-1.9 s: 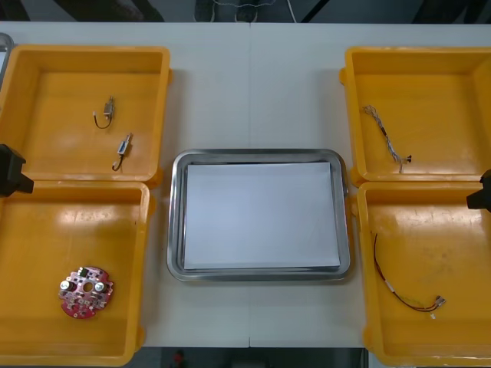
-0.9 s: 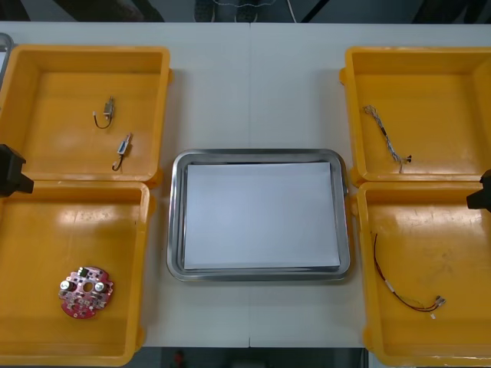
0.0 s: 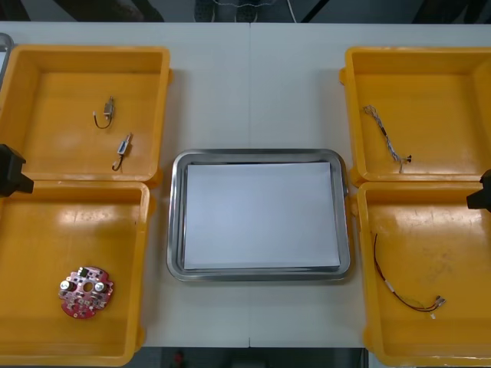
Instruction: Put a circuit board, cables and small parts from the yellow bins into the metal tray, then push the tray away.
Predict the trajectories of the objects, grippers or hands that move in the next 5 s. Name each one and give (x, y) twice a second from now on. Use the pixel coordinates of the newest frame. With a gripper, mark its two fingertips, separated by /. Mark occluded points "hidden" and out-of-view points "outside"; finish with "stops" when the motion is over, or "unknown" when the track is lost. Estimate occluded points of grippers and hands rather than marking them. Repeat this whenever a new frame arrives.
robot's left gripper: (28, 189)/outside (28, 189)/outside (28, 189)/outside (29, 190)/outside (29, 203)/outside (41, 226)/(11, 229) (54, 254)/(27, 256) (66, 270)/(40, 269) (78, 277)/(53, 275) (78, 282)/(53, 281) (78, 285)/(58, 283)
robot's right gripper: (469, 204)/outside (469, 204)/outside (469, 204)/outside (469, 204)/outside (469, 209)/outside (467, 247)/outside (447, 272)/(478, 270) (422, 288)/(446, 276) (403, 289)/(424, 275) (393, 293)/(414, 280) (387, 295)/(407, 282)

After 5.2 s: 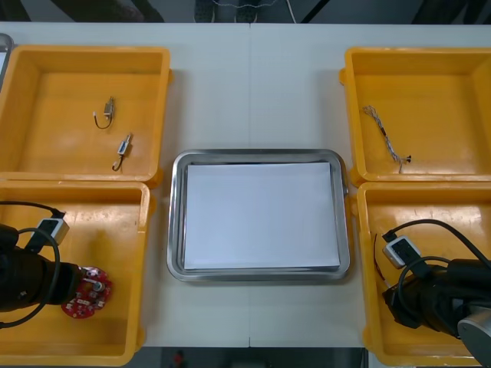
red round circuit board: (85, 292) (83, 296) (56, 271) (86, 243) (152, 232) (198, 227) (211, 230) stops
red, black and yellow cable: (401, 291) (404, 286) (411, 280) (453, 272) (484, 253) (482, 221) (474, 209) (466, 210) (460, 209) (422, 202) (346, 202)
robot's left gripper: (73, 284)/(65, 284) (70, 287)/(62, 287) (42, 262)/(32, 261) (74, 229)/(66, 226) (138, 220)/(129, 218) (191, 213)/(182, 211) (202, 219)/(195, 217) (209, 227)/(190, 220) (208, 220)/(183, 213) (174, 177)/(146, 174) (128, 151)/(103, 144)
robot's right gripper: (386, 296)/(406, 283) (396, 291)/(396, 291) (406, 288)/(407, 288) (447, 281)/(448, 281) (485, 264)/(486, 264) (484, 232)/(484, 232) (477, 220)/(478, 219) (468, 222)/(468, 222) (468, 222)/(468, 222) (424, 213)/(424, 212) (346, 211)/(346, 211)

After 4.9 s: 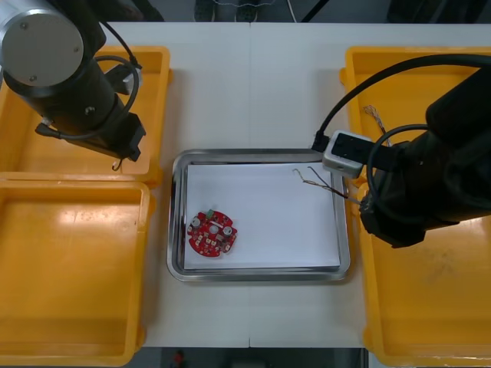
red, black and yellow cable: (357, 198) (301, 221) (283, 240) (281, 249) stops
small metal solenoid with curved black wire: hidden (107, 113) (107, 113) (107, 113) (107, 113) (106, 114) (100, 109) (111, 113) (146, 138) (185, 173) (195, 186)
robot's left gripper: (135, 158)/(109, 150) (115, 119)/(90, 118) (115, 96)/(91, 96) (125, 101)/(103, 102) (119, 109)/(97, 109) (118, 110)/(109, 109) (111, 116)/(105, 115) (123, 109)/(116, 107) (163, 141)/(155, 140) (200, 170)/(193, 170) (207, 179)/(196, 179)
robot's right gripper: (361, 208)/(361, 208) (305, 223)/(305, 222) (292, 244)/(292, 243) (293, 254)/(293, 253) (294, 264)/(294, 242) (299, 246)/(300, 223) (317, 213)/(322, 188) (325, 163)/(335, 135) (378, 116)/(396, 96) (415, 107)/(438, 90) (415, 121)/(439, 109)

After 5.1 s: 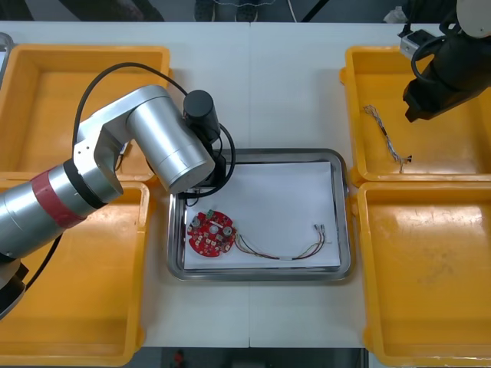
gray twisted wire bundle: (387, 139) (387, 139) (387, 139) (387, 139) (387, 139) (387, 135) (388, 117) (389, 99) (359, 111) (308, 142) (287, 176)
small blue and silver solenoid with black wire: (123, 150) (123, 150) (123, 150) (123, 150) (123, 150) (123, 150) (122, 150) (121, 149) (117, 141) (109, 128) (101, 116)
robot's left gripper: (212, 179)/(193, 179) (219, 182)/(195, 181) (196, 155)/(169, 156) (143, 146)/(118, 142) (127, 143)/(105, 137) (127, 140)/(106, 136) (132, 151)/(111, 146) (128, 156)/(122, 154) (127, 151)/(120, 149) (116, 134)/(109, 131) (106, 122)/(97, 121)
robot's right gripper: (410, 119)/(433, 108) (389, 129)/(411, 122) (382, 127)/(403, 121) (381, 138)/(402, 131) (378, 144)/(399, 138) (386, 142)/(390, 141) (409, 133)/(409, 133) (407, 103)/(407, 103) (362, 105)/(362, 104) (312, 152)/(312, 151) (288, 180)/(288, 180)

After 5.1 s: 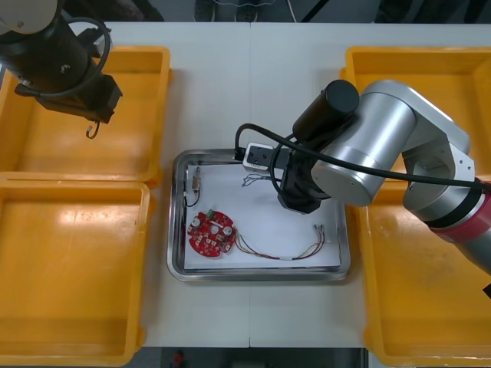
gray twisted wire bundle: (285, 182) (289, 185) (292, 188) stops
small blue and silver solenoid with black wire: (100, 114) (100, 114) (100, 114) (118, 119) (148, 126) (197, 154) (221, 177) (222, 179) stops
robot's left gripper: (106, 122)/(97, 120) (106, 121)/(97, 120) (106, 121)/(97, 120) (109, 120)/(100, 119) (153, 131)/(144, 132) (207, 163)/(198, 162) (227, 179)/(219, 178) (240, 187)/(217, 185) (237, 183)/(213, 181) (175, 148)/(146, 148) (99, 143)/(69, 144)
robot's right gripper: (289, 184)/(289, 183) (294, 187)/(294, 186) (292, 200)/(297, 177) (316, 199)/(323, 174) (308, 159)/(325, 134) (368, 134)/(394, 119) (449, 145)/(478, 140) outside outside outside (436, 207)/(464, 197)

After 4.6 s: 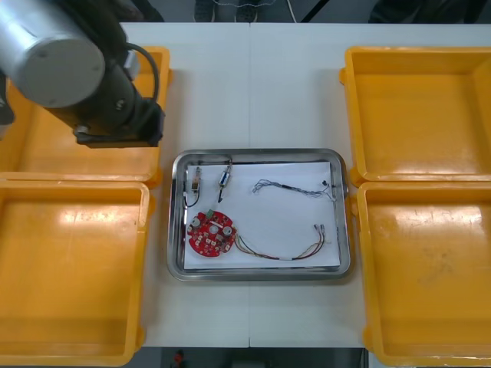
red round circuit board: (212, 234) (212, 234) (212, 234) (212, 234) (212, 234) (212, 234) (212, 234) (211, 231) (211, 214) (214, 190) (214, 171)
red, black and yellow cable: (281, 251) (281, 251) (281, 251) (281, 251) (281, 251) (281, 251) (281, 251) (280, 248) (280, 231) (281, 205) (280, 186)
gray twisted wire bundle: (294, 189) (294, 189) (294, 189) (294, 189) (294, 189) (294, 189) (294, 189) (293, 186) (293, 171) (293, 149) (292, 132)
small metal solenoid with curved black wire: (194, 187) (194, 187) (194, 187) (194, 187) (194, 187) (194, 187) (194, 187) (194, 184) (195, 169) (197, 147) (198, 130)
small blue and silver solenoid with black wire: (224, 180) (224, 180) (224, 180) (224, 180) (224, 180) (224, 180) (224, 180) (224, 178) (224, 163) (226, 141) (226, 124)
metal tray with white liner: (259, 215) (259, 215) (259, 215) (259, 215) (259, 215) (259, 215) (259, 215) (258, 212) (258, 195) (259, 172) (258, 153)
robot's left gripper: (155, 144)/(126, 145) (87, 148)/(57, 147) (48, 176)/(17, 177) (37, 171)/(6, 173) (40, 179)/(10, 181) (43, 185)/(13, 186) stops
robot's right gripper: outside (418, 206)/(444, 193) (339, 229)/(356, 205) (278, 255)/(284, 227) (265, 283)/(266, 254) (267, 289)/(267, 262) (267, 293)/(267, 266) (264, 282)/(264, 273) (263, 259)/(263, 252) (265, 231)/(265, 224) (264, 205)/(264, 199)

